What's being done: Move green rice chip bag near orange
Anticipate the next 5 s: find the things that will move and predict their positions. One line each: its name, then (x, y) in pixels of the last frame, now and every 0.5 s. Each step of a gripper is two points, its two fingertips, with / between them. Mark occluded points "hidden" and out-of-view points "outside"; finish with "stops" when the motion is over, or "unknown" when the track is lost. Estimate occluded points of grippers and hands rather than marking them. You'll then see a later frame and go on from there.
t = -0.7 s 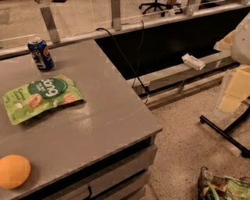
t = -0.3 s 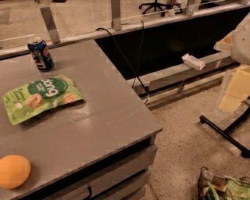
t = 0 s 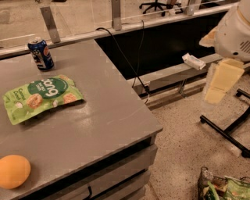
green rice chip bag: (42, 98) (42, 98) (42, 98) (42, 98) (42, 98) (42, 98) (42, 98) (42, 98) (42, 98) (40, 99) (36, 102)
robot gripper with yellow fingers: (207, 108)/(200, 43) (163, 81)/(157, 24) (121, 65)/(113, 17) (107, 66)/(97, 17) (96, 71)/(83, 24) (86, 78)/(70, 35) (77, 86)/(57, 46) (72, 96)/(52, 56) (68, 103)/(49, 68) (62, 107)/(47, 78) (53, 107)/(45, 86)

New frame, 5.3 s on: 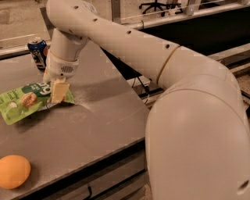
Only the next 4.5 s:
green rice chip bag: (35, 100) (46, 90) (58, 82) (62, 94) (62, 108) (60, 116) (56, 122) (54, 125) (53, 126) (51, 128)
robot gripper with yellow fingers: (49, 105)/(46, 91) (60, 96)/(57, 80) (74, 88)/(69, 71) (78, 98)/(71, 80) (80, 108)/(70, 91) (78, 115)/(67, 96) (75, 119)/(64, 101) (73, 122)/(62, 103) (72, 122)/(61, 103) (88, 129)/(50, 86)

